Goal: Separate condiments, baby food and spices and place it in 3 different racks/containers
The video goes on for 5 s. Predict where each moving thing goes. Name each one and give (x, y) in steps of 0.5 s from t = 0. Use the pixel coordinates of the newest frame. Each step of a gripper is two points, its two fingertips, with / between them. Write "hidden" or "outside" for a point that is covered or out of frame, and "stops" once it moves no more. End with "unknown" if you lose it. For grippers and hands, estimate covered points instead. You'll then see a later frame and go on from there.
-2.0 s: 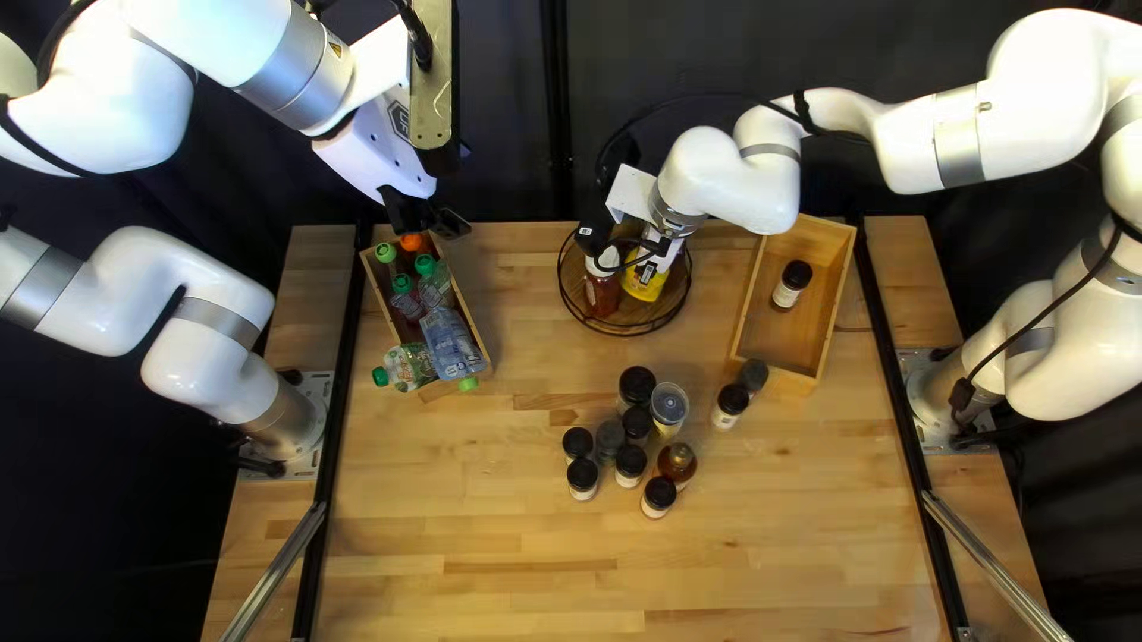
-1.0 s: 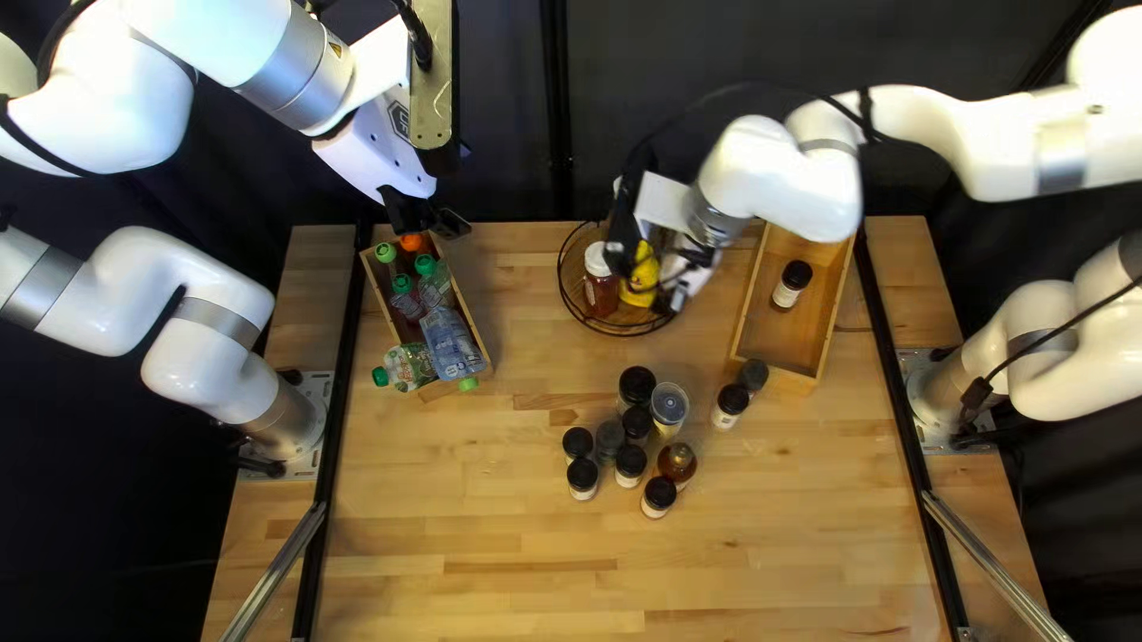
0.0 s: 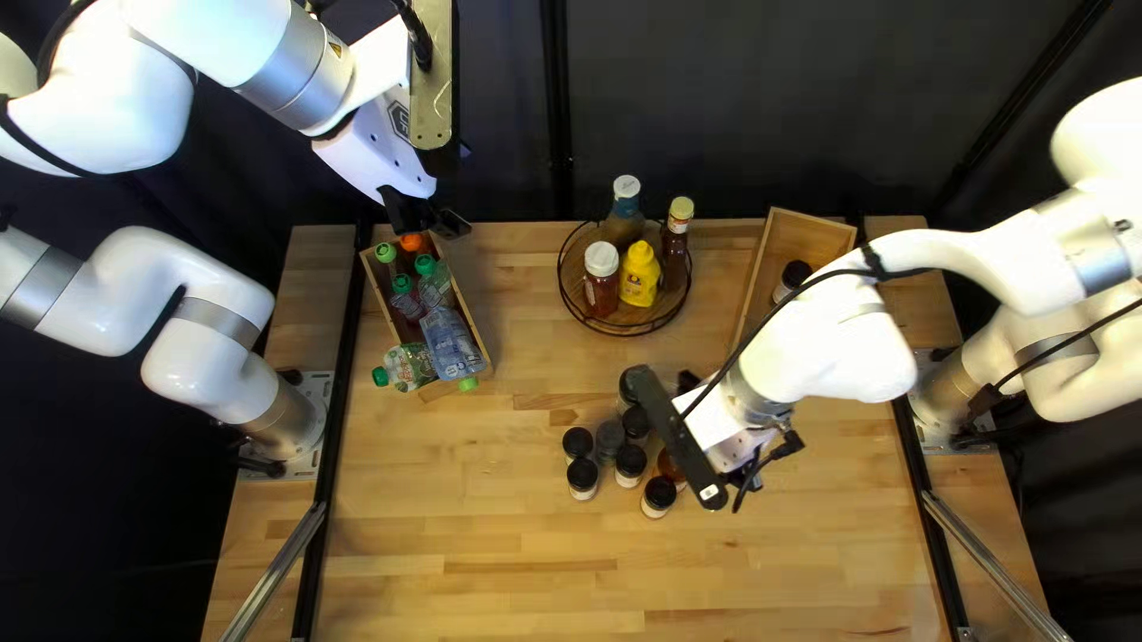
orange-label sauce bottle: (676, 465) hidden hidden hidden (710, 316) (678, 285) (664, 278) (658, 276) stops
right gripper: (719, 489)/(689, 440) (698, 481)/(674, 445) (699, 439)/(679, 410) (718, 370)/(700, 343) (727, 308)/(711, 283) (689, 283)/(674, 260) (676, 277)/(662, 254) (670, 276)/(656, 253) (667, 278)/(654, 255) (674, 299)/(649, 247) (700, 318)/(677, 267)

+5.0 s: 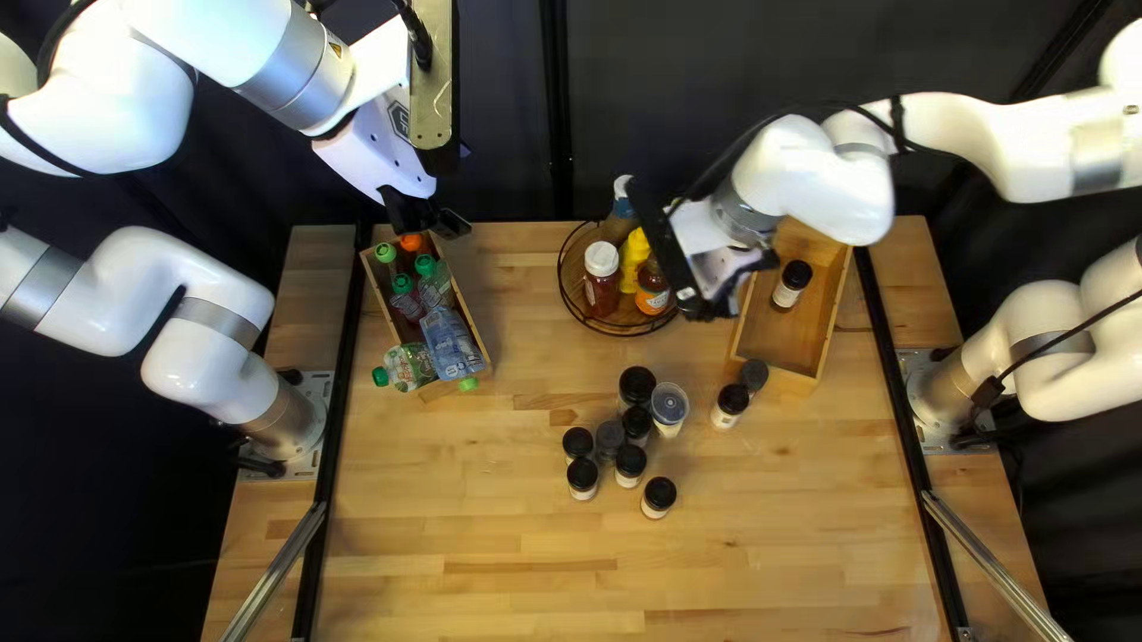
gray-lid spice jar: (749, 382) (749, 382) (749, 382) (753, 380) (760, 376) (781, 324) (773, 305) (768, 313) (764, 321) hidden (762, 321)
right gripper: (698, 316)/(674, 264) (727, 350)/(702, 303) (756, 384)/(729, 341) (769, 392)/(746, 356) (773, 382)/(755, 355) (793, 329)/(777, 302) (783, 310)/(771, 284) (780, 324)/(765, 286) (776, 337)/(758, 289) (780, 400)/(757, 348) (746, 428)/(721, 378)

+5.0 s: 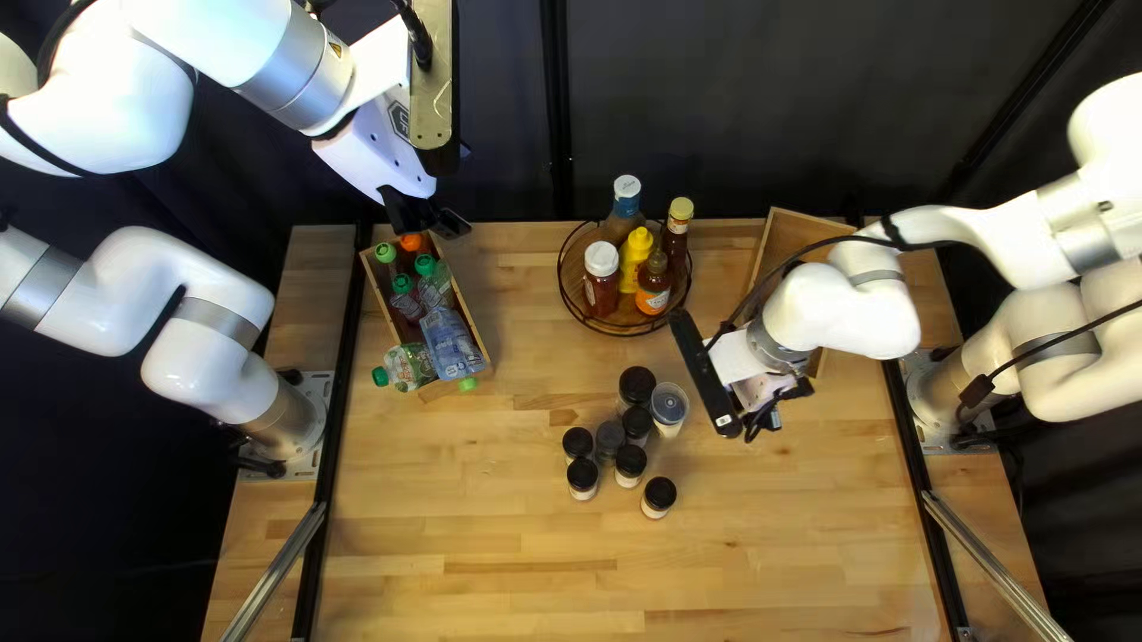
white spice jar with black lid: (730, 407) (741, 401) (751, 396) (796, 341) (796, 326) hidden hidden hidden hidden hidden hidden
cream bottle with gray cap: (669, 408) (669, 408) (669, 408) (669, 408) (669, 408) (669, 408) (669, 408) (669, 408) (669, 408) (669, 408) (686, 392)
right gripper: (746, 428)/(721, 378) (755, 415)/(734, 376) (764, 401)/(748, 374) (805, 348)/(796, 320) (803, 332)/(798, 303) (797, 355)/(789, 316) (791, 378)/(781, 328) (766, 394)/(756, 344) (729, 406)/(720, 362) (691, 417)/(683, 379) (691, 405)/(683, 369)

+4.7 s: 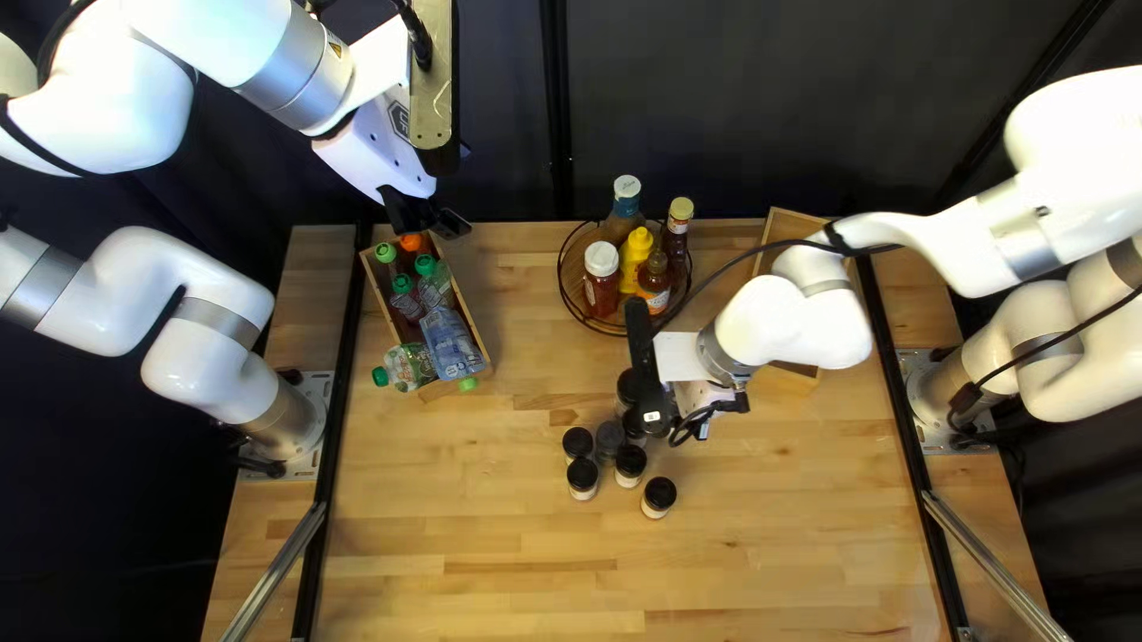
cream bottle with gray cap: (669, 408) (696, 376) (646, 285) (583, 224) (581, 219) (578, 214) (580, 220) (581, 228) (583, 236) (585, 244) (584, 247)
right gripper: (674, 423)/(667, 387) (701, 388)/(692, 353) (651, 291)/(642, 255) (587, 228)/(582, 194) (582, 224)/(580, 190) (578, 220)/(578, 186) (578, 224)/(581, 190) (580, 231)/(583, 197) (582, 240)/(584, 205) (583, 248)/(585, 212) (597, 236)/(590, 186)

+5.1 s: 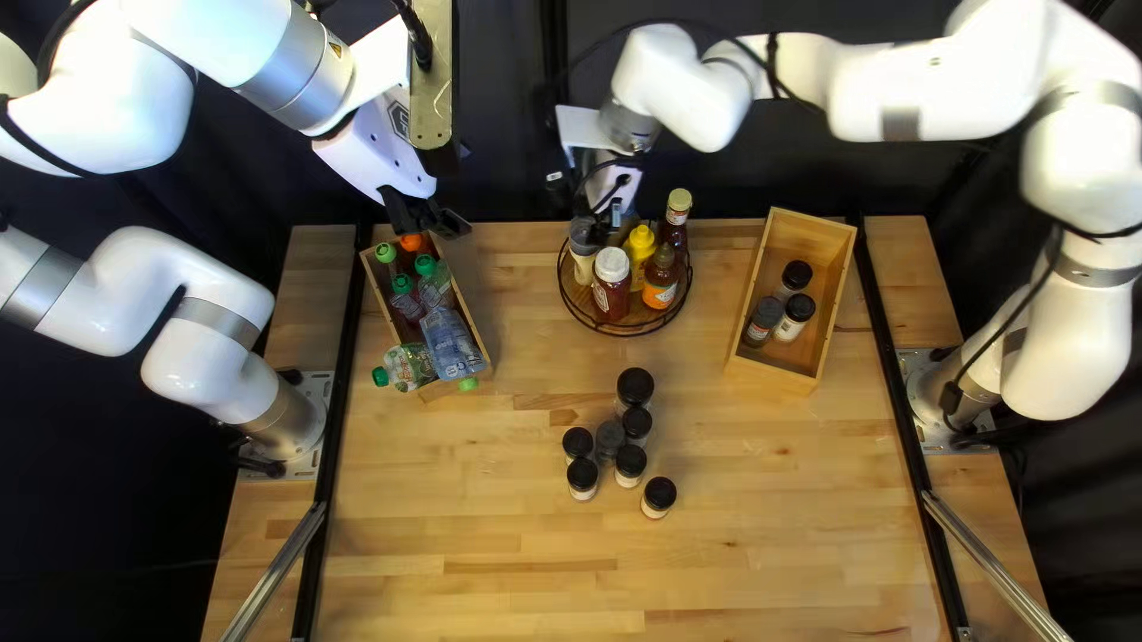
large black-lid spice jar: (635, 391) (635, 391) (635, 391) hidden hidden (674, 380) (696, 352) (735, 302) (774, 252) (790, 231) (787, 236)
right gripper: (600, 234)/(591, 182) (690, 323)/(668, 271) (708, 423)/(674, 380) (678, 413)/(640, 371) (653, 404)/(617, 369) (673, 390)/(646, 365) (712, 356)/(690, 330) (746, 307)/(732, 278) (781, 259)/(775, 226) (796, 239)/(794, 203) (793, 245)/(791, 205)

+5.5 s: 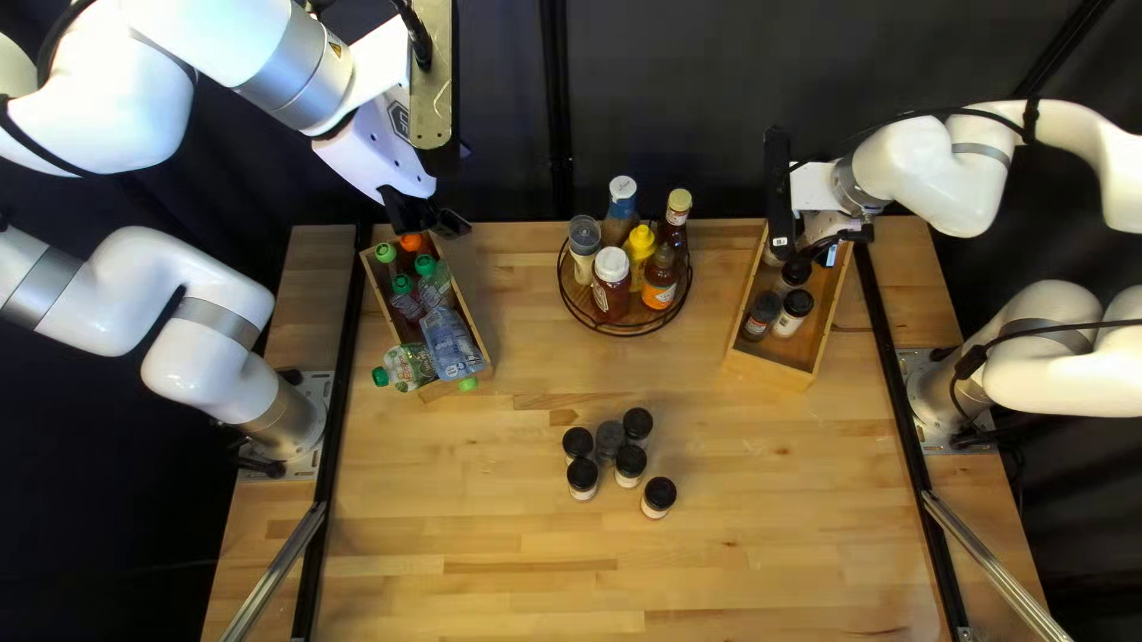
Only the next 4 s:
white spice jar with black lid: (658, 498) (658, 498) (658, 498) (658, 498) (658, 498) (673, 495) (737, 424) (788, 348) (799, 331)
right gripper: (790, 251)/(787, 207) (777, 367)/(760, 315) (720, 476)/(720, 421) (678, 516)/(690, 467) (653, 512)/(667, 473) (671, 504)/(682, 473) (737, 433)/(747, 403) (786, 354)/(801, 325) (798, 337)/(812, 308)

